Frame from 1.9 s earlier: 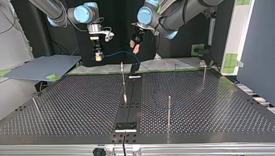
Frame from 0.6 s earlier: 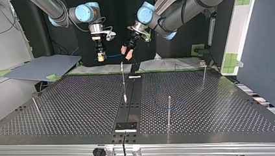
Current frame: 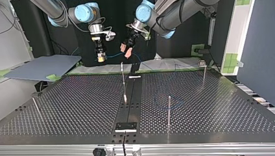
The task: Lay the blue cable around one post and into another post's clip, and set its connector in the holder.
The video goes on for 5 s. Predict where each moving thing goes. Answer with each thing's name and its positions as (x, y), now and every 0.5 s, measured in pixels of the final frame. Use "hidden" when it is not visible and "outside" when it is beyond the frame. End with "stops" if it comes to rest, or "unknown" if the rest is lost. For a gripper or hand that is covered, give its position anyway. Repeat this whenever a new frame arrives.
blue cable with connector: (156, 84) (156, 84) (157, 83) (157, 83) (159, 81) (163, 79) stops
robot's left gripper: (126, 50) (128, 53) (128, 55) (131, 56) (130, 55) (129, 54) (133, 57) (133, 59) (133, 58) (134, 59) (129, 60)
robot's right gripper: (102, 59) (103, 59) (103, 58) (100, 56) (96, 54) (98, 55) (98, 60) (98, 64) (98, 65) (95, 66) (94, 67)

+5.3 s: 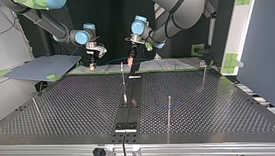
blue cable with connector: (163, 79) (161, 79) (160, 80) (159, 81) (157, 82) (156, 81) (156, 81) stops
robot's left gripper: (130, 61) (130, 62) (130, 66) (132, 67) (131, 70) (133, 72) (133, 74) (133, 72) (131, 67) (133, 67) (130, 67)
robot's right gripper: (93, 67) (94, 67) (93, 67) (92, 68) (92, 69) (87, 71) (84, 75) (82, 74) stops

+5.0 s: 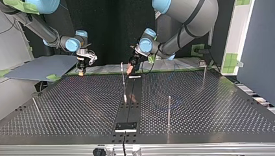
robot's left gripper: (130, 67) (130, 66) (129, 64) (128, 63) (129, 64) (129, 64) (130, 64) (135, 62) (139, 62) (144, 55) (152, 59)

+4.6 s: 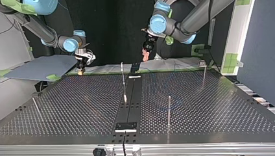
robot's left gripper: (146, 54) (153, 63) (164, 72) (176, 75) (179, 82) (175, 86) (184, 92) (183, 96) (181, 102) (181, 103) (183, 104)

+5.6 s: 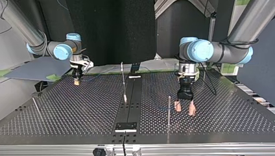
blue cable with connector: (152, 81) (150, 81) (144, 83) (140, 84) (138, 84) (136, 83) stops
robot's left gripper: (184, 106) (182, 105) (181, 105) (182, 105) (182, 105) (182, 105) (181, 105) (181, 105) (181, 105) (179, 102) (179, 102)
robot's right gripper: (79, 81) (72, 84) (55, 86) (41, 93) (39, 86) (30, 88) (33, 86) (35, 90) (36, 89) (32, 90) (33, 89)

